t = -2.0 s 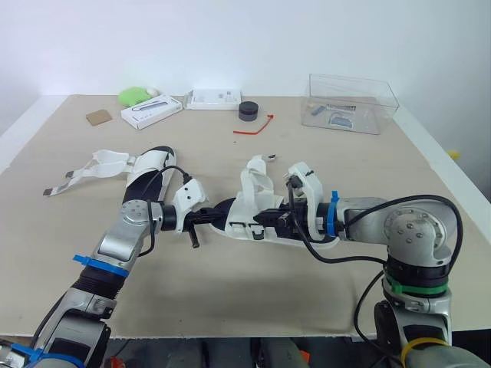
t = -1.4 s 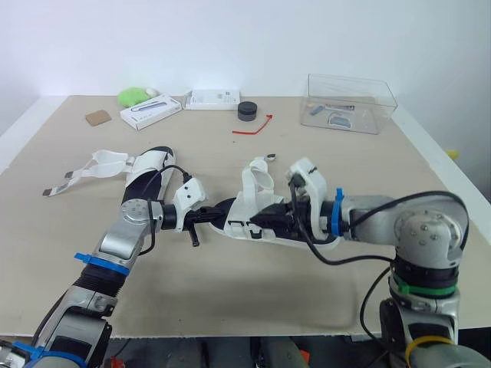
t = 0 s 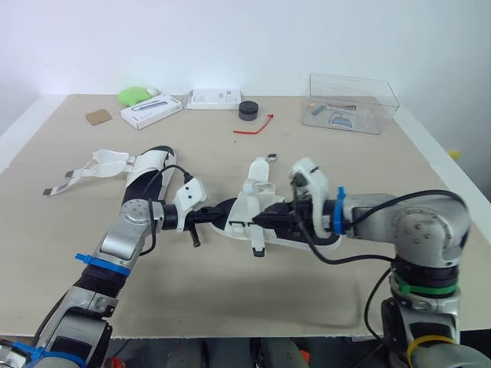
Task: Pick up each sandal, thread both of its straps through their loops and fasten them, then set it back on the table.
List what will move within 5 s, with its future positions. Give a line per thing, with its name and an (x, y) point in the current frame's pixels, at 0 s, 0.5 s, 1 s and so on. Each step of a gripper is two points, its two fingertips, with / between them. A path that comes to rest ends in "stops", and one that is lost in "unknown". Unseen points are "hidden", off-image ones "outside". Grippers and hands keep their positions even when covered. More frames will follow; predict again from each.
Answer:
right gripper: (252, 221)/(253, 218) (252, 227)/(253, 225) (252, 234)/(254, 231) (261, 266)/(262, 264) (264, 284)/(271, 268) (261, 217)/(269, 257) (251, 234)/(256, 257) (242, 250)/(243, 257) (242, 251)/(243, 255) (239, 238)/(259, 271) (222, 241)/(243, 269)

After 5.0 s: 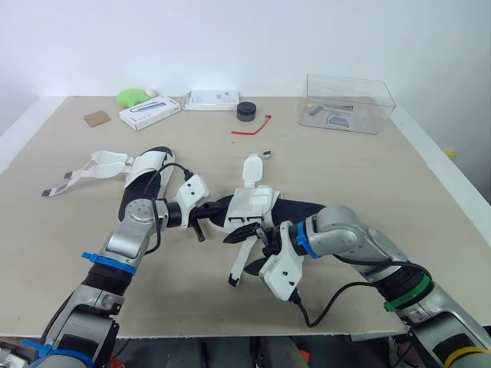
right gripper: (222, 241)/(243, 269) (229, 248)/(231, 252) (235, 197)/(238, 196) (248, 177)/(250, 174) (255, 177)/(257, 175) (263, 180)/(269, 176) (248, 164)/(250, 161) (255, 176)/(257, 174) (258, 180)/(261, 178) (251, 173)/(254, 171) (238, 161)/(241, 159)

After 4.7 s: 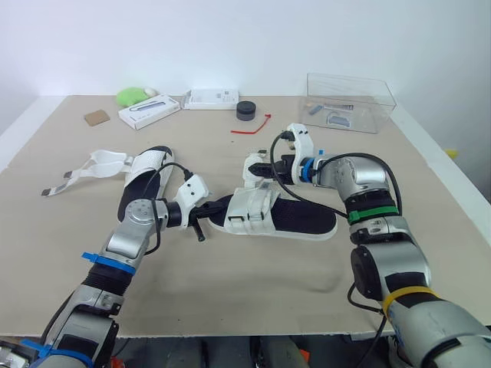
right gripper: (248, 169)/(250, 167) (232, 155)/(235, 154) (216, 141)/(219, 141) (215, 154)/(218, 155) (218, 173)/(221, 176) (220, 191)/(223, 198) (238, 197)/(250, 220) (255, 245)/(263, 237) (249, 266)/(256, 238) (245, 253)/(255, 229) (238, 255)/(247, 235)

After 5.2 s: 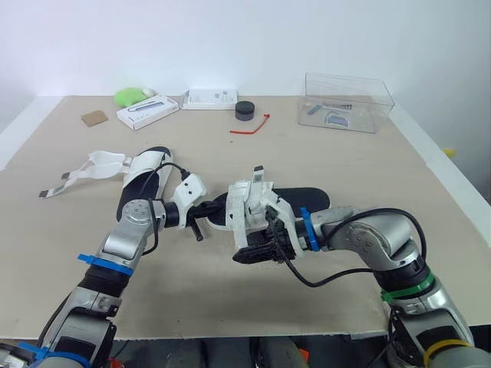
right gripper: (232, 258)/(241, 241) (237, 249)/(242, 244) (234, 252)/(239, 246) (220, 246)/(224, 242) (221, 216)/(224, 214) (228, 204)/(231, 203) (233, 200)/(236, 198) (235, 198)/(237, 196) (236, 198)/(238, 197) (236, 199)/(239, 197) (242, 202)/(244, 201)

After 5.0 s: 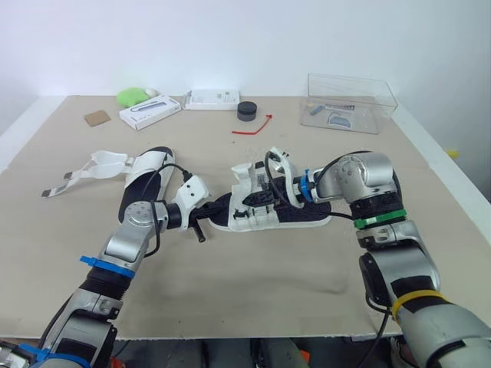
right gripper: (242, 202)/(244, 201) (243, 207)/(245, 205) (242, 209)/(244, 206) (238, 210)/(240, 208) (235, 211)/(237, 209) (237, 214)/(239, 212) (239, 212)/(242, 210) (241, 211)/(243, 208) (242, 210)/(245, 208) (242, 207)/(245, 205) (237, 213)/(240, 210)

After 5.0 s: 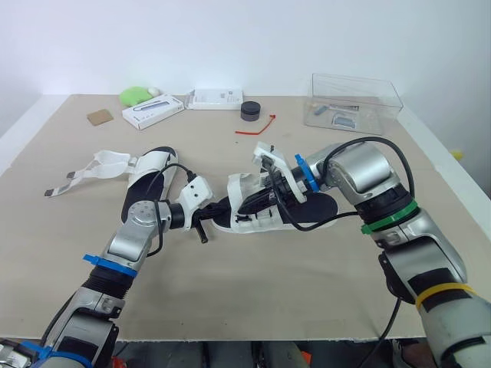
right gripper: (237, 213)/(239, 211) (235, 207)/(237, 205) (234, 211)/(237, 209) (235, 210)/(237, 207) (233, 207)/(235, 205) (232, 214)/(234, 212) (233, 211)/(235, 209) (236, 207)/(238, 205) (237, 200)/(239, 198) (239, 199)/(242, 197) (244, 202)/(247, 200)

